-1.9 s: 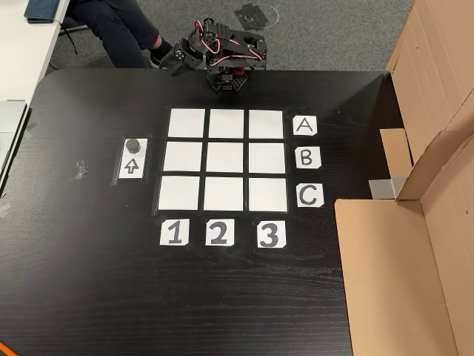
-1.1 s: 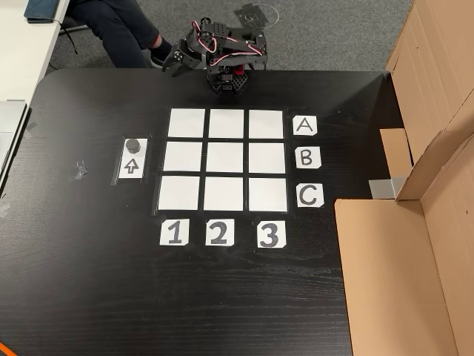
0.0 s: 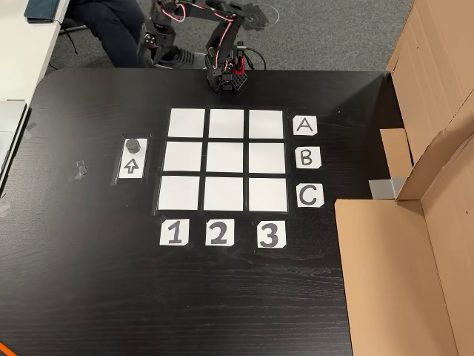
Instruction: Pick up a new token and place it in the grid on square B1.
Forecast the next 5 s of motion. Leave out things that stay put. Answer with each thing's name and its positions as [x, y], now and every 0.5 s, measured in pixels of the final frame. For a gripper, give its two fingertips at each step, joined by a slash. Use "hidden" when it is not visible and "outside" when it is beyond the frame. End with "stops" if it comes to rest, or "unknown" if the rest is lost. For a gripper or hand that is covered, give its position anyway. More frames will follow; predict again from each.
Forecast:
gripper: [153, 66]/[144, 64] [143, 85]/[134, 86] [143, 112]/[134, 114] [144, 128]/[134, 131] [143, 133]/[129, 138] [140, 137]/[126, 142] [139, 141]/[125, 146] [139, 143]/[125, 148] [139, 145]/[125, 150] [139, 145]/[125, 150] [138, 146]/[129, 149]

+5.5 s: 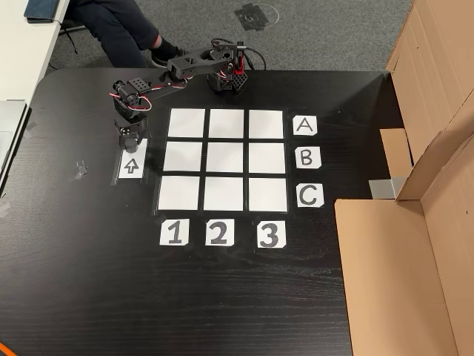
dark gray cylindrical token: [131, 145] [118, 131] [117, 121] [130, 116] [167, 126] [185, 138] [184, 143] [182, 148] [181, 151] stops
gripper: [136, 146]/[128, 148] [123, 134]/[114, 135] [113, 117]/[103, 116] [136, 118]/[127, 118] [177, 126]/[170, 131] [191, 136]/[185, 143] [191, 141]/[186, 148] [187, 145]/[181, 151] [185, 148]/[180, 154] stops

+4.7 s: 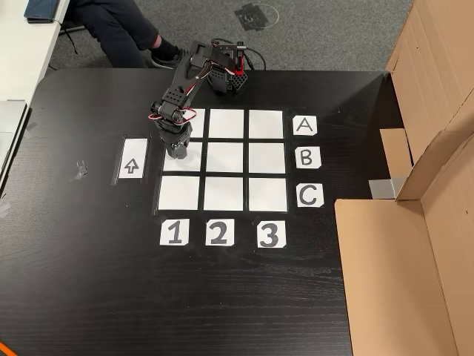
gripper: [185, 149]/[178, 155] [185, 149]/[177, 157] [184, 144]/[171, 155] [187, 131]/[175, 142] [186, 109]/[173, 116] [175, 88]/[159, 91] [162, 66]/[145, 62] [164, 53]/[147, 46] [167, 45]/[152, 35] [160, 55]/[147, 44] [165, 70]/[153, 61]

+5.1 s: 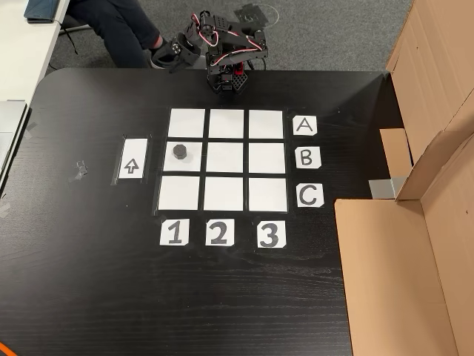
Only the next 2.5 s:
gripper: [167, 72]/[155, 64] [170, 77]/[160, 71] [170, 77]/[164, 74] stops

